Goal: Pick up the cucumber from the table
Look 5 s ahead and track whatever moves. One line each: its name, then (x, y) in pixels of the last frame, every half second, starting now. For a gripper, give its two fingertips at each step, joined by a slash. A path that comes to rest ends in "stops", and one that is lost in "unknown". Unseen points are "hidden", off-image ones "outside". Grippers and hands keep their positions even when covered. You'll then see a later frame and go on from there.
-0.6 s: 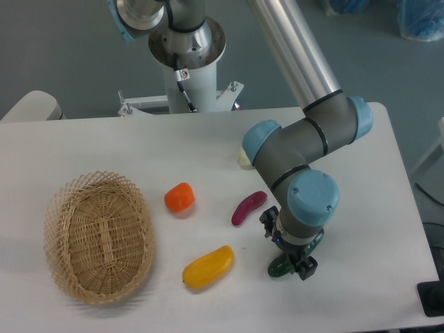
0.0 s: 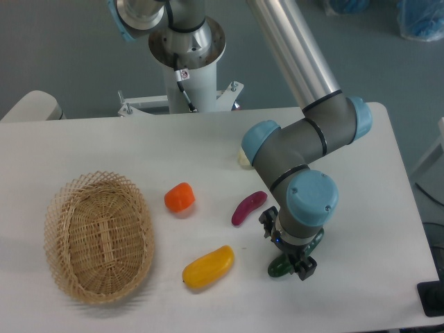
dark green cucumber: (297, 254) (297, 254) (297, 254) (297, 254) (297, 254) (299, 255) (307, 258) (318, 257) (322, 257) (309, 257) (296, 258)
gripper: (292, 269)/(269, 236) (294, 269)/(270, 236) (293, 268)/(269, 236) (307, 276)/(283, 245) (302, 275)/(278, 245) (292, 266)/(288, 260) (298, 266)/(296, 262) (313, 266)/(311, 262) (319, 267)/(316, 264) (302, 265)/(299, 261) (285, 270)/(281, 264)

